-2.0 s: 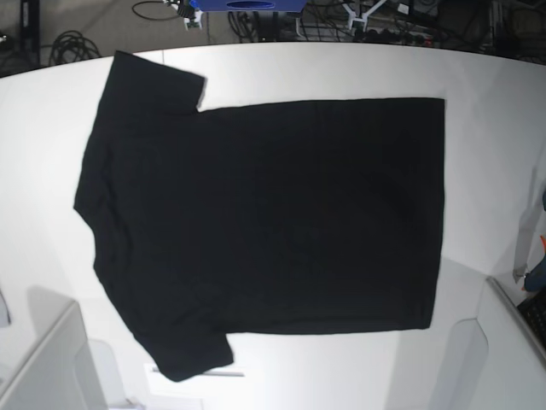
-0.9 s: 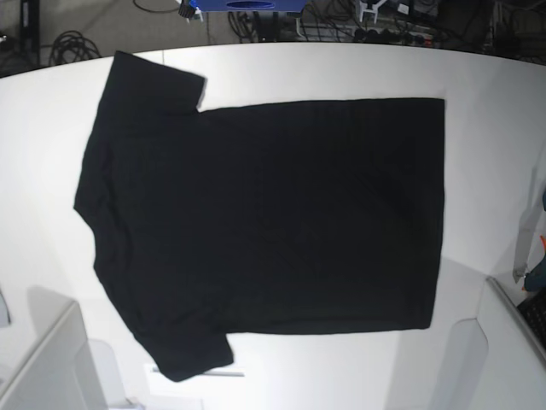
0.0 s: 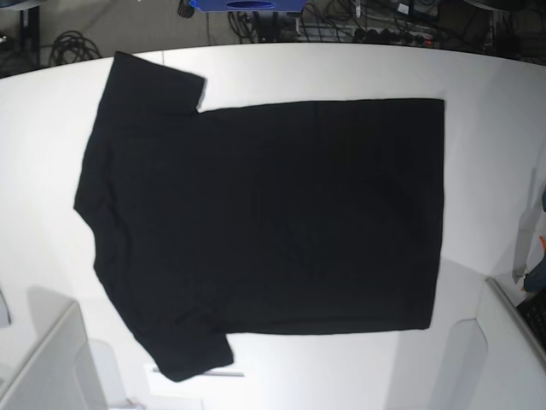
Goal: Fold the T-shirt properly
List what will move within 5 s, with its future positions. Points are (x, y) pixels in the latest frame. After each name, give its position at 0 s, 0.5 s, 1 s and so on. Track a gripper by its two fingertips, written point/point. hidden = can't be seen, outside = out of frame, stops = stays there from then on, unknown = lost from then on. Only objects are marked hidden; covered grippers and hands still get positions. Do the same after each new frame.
black T-shirt: (254, 217) (254, 217) (254, 217) (255, 217) (255, 218) (255, 218) (256, 215) (261, 200) (268, 195) (273, 222) (278, 231)
robot's left gripper: outside (461, 44)/(461, 44) (490, 72)/(469, 75) (488, 95)/(464, 101) (463, 99)/(440, 105) (450, 106)/(422, 116) (428, 115)/(426, 116) (437, 90)/(437, 90) (453, 98)/(452, 98) (462, 129)/(462, 130) (471, 156)/(471, 156)
robot's right gripper: outside (75, 59)/(75, 59) (118, 126)/(87, 111) (110, 111)/(86, 97) (126, 103)/(112, 98) (122, 98)/(121, 98) (122, 98)/(121, 97) (122, 74)/(121, 74) (118, 91)/(117, 91) (105, 172)/(104, 171) (122, 222)/(121, 222)

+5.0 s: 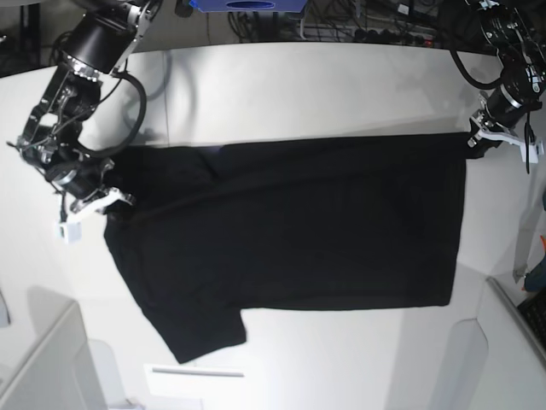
black T-shirt: (278, 231) (276, 235) (274, 236) (274, 236) (274, 236) (274, 236) (274, 236) (274, 226) (280, 178) (283, 155) (297, 146)
robot's left gripper: (471, 156)/(471, 156) (453, 187)/(452, 187) (443, 204)/(442, 205) (455, 196)/(444, 213) (489, 145)/(472, 166) (465, 155)/(446, 175) (455, 164)/(436, 182) (433, 165)/(432, 165) (449, 109)/(449, 109) (450, 87)/(449, 88) (461, 79)/(460, 79)
robot's right gripper: (122, 222)/(121, 222) (123, 233)/(122, 232) (119, 236)/(119, 236) (127, 241)/(110, 231) (103, 178)/(85, 166) (119, 172)/(106, 157) (116, 184)/(105, 168) (106, 174)/(106, 173) (110, 109)/(109, 108) (112, 86)/(112, 85) (117, 86)/(109, 77)

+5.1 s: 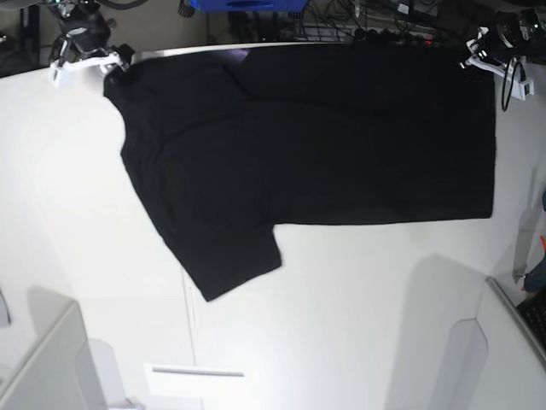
black T-shirt: (301, 143) (305, 143) (305, 143) (305, 143) (305, 143) (305, 143) (305, 143) (296, 150) (290, 148) (288, 136) (286, 124)
robot's left gripper: (475, 73)/(467, 77) (514, 105)/(477, 118) (542, 134)/(542, 134) outside/(534, 144) (537, 168)/(510, 181) (511, 199)/(484, 212) (500, 205)/(473, 217) (474, 225)/(473, 226) (468, 233)/(467, 233) (484, 198)/(483, 198) (489, 153)/(488, 153)
robot's right gripper: (118, 87)/(105, 73) (82, 115)/(68, 101) (143, 261)/(125, 253) (186, 258)/(165, 254) (183, 252)/(182, 252) (184, 253)/(183, 252) (184, 253)/(183, 253) (174, 258)/(173, 258) (150, 271)/(149, 271) (135, 253)/(134, 253) (111, 209)/(110, 209)

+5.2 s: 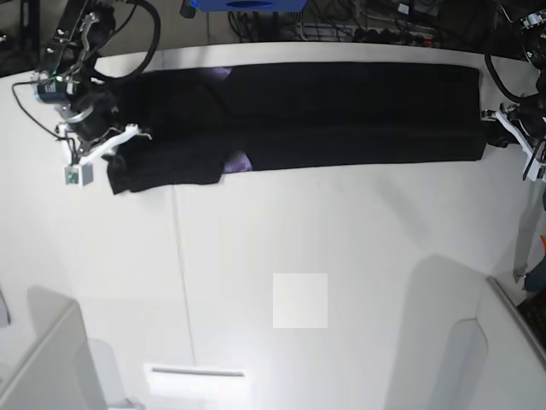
black T-shirt: (286, 120) (286, 117) (287, 115) (288, 114) (288, 114) (286, 137) (283, 141) (279, 139) stops
robot's left gripper: (490, 143)/(489, 143) (489, 135)/(488, 135) (492, 130)/(491, 130) (497, 128)/(484, 125) (475, 125)/(474, 125) (438, 137)/(438, 137) (430, 151)/(429, 150) (500, 162)/(486, 160) (472, 156)/(440, 158) (454, 155)/(452, 155) (448, 174)/(445, 173)
robot's right gripper: (120, 174)/(119, 174) (127, 139)/(126, 139) (118, 135)/(117, 134) (122, 131)/(112, 128) (142, 143)/(142, 142) (137, 145)/(137, 145) (131, 154)/(131, 154) (118, 167)/(118, 167) stops

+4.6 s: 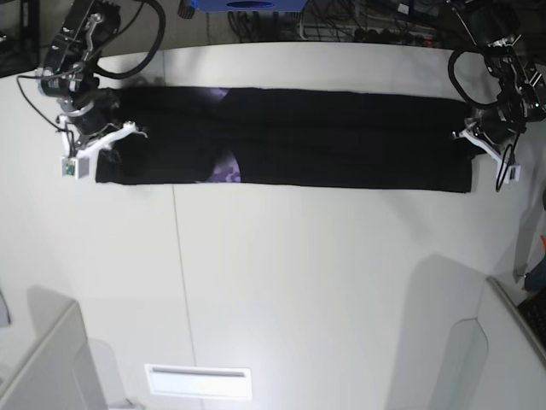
black T-shirt: (282, 138) (276, 139) (270, 139) (264, 139) (260, 138) (260, 138) (260, 138) (257, 139) (239, 142) (251, 143) (274, 141)
robot's left gripper: (460, 155)/(458, 155) (412, 161)/(409, 159) (333, 155)/(330, 154) (330, 158)/(327, 157) (333, 166)/(313, 159) (371, 195)/(356, 192) (456, 156)/(456, 156) (400, 155)/(400, 155) (347, 151)/(347, 151) (340, 153)/(339, 153) (346, 151)/(346, 151)
robot's right gripper: (117, 165)/(116, 165) (121, 167)/(121, 167) (121, 168)/(121, 168) (121, 168)/(121, 168) (121, 167)/(121, 167) (101, 166)/(101, 166) (131, 156)/(105, 144) (148, 145)/(140, 142) (120, 153)/(117, 153) (183, 158)/(180, 158) (267, 153)/(263, 154)

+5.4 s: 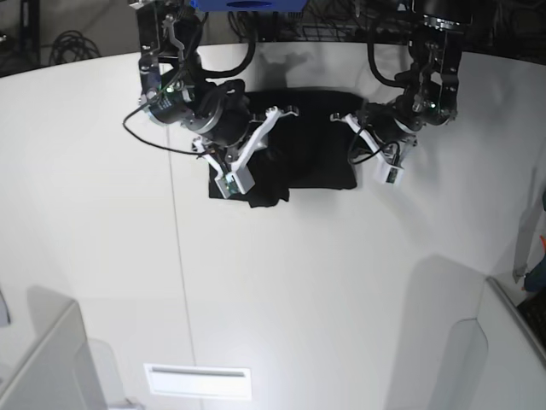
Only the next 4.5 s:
black T-shirt: (280, 142) (274, 144) (267, 146) stops
robot's left gripper: (343, 152)/(343, 152) (314, 156)/(314, 155) (354, 158)/(354, 158) (415, 132)/(415, 132) (420, 134)/(420, 134) (422, 134)/(422, 134) (440, 147)/(440, 147) (401, 148)/(363, 136) (340, 161)/(308, 153) (320, 151)/(300, 148)
robot's right gripper: (281, 162)/(277, 163) (253, 168)/(249, 169) (283, 163)/(279, 164) (284, 159)/(281, 160) (290, 159)/(286, 159) (321, 147)/(299, 153) (362, 151)/(341, 166) (225, 188)/(225, 188) (220, 178)/(220, 178) (221, 176)/(220, 176)

